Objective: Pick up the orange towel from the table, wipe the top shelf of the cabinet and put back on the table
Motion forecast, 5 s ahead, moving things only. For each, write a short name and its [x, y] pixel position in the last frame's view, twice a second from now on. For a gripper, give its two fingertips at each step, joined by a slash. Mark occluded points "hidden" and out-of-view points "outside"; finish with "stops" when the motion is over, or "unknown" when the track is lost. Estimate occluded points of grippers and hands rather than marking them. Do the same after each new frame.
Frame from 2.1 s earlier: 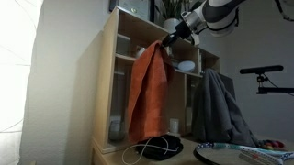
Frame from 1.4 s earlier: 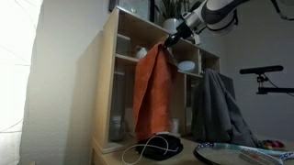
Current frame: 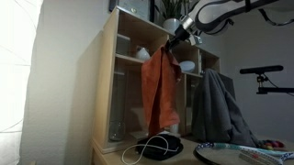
orange towel: [160, 90] [166, 88] [166, 92] [165, 97] [163, 92] [163, 85] [165, 74] [164, 76] [160, 81] [157, 82] [153, 85]
gripper: [164, 52]/[164, 52] [168, 53]/[168, 53] [169, 55]/[168, 55] [167, 62]/[166, 62] [167, 59]/[166, 60] [166, 51]/[166, 52] [168, 45]/[167, 45] [168, 46]/[167, 46] [165, 52]/[164, 52] [163, 53]/[162, 53] [159, 51]/[158, 50]

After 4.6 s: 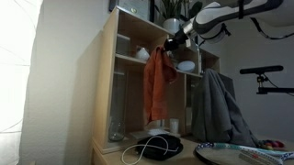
orange towel: [157, 82] [152, 86] [154, 91] [161, 91] [169, 89] [161, 87] [154, 89] [154, 92] [155, 95] stops
gripper: [162, 53]/[161, 52] [158, 51]/[158, 51] [162, 54]/[161, 54] [168, 57]/[168, 57] [174, 57]/[173, 57] [166, 56]/[165, 55] [160, 52]/[160, 51] [164, 57]/[164, 57] [165, 59]/[164, 59] stops

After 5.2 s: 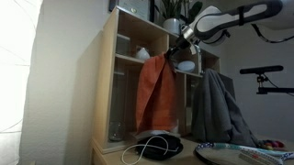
orange towel: [157, 96] [157, 96] [157, 96] [157, 96] [157, 96] [157, 96] [158, 96] [162, 105] [167, 113] [171, 120] [172, 120]
gripper: [165, 59]/[164, 59] [165, 59]/[164, 59] [165, 59]/[164, 59] [165, 59]/[164, 59] [165, 59]/[164, 59] [164, 59]/[164, 59] [164, 59]/[164, 59] [165, 70]/[164, 71] [170, 87]/[169, 87] [176, 96]/[176, 96] [177, 96]/[177, 97]

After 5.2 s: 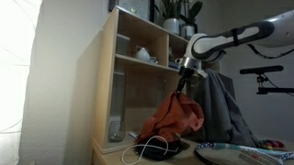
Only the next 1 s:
orange towel: [172, 120] [170, 128] [169, 133]

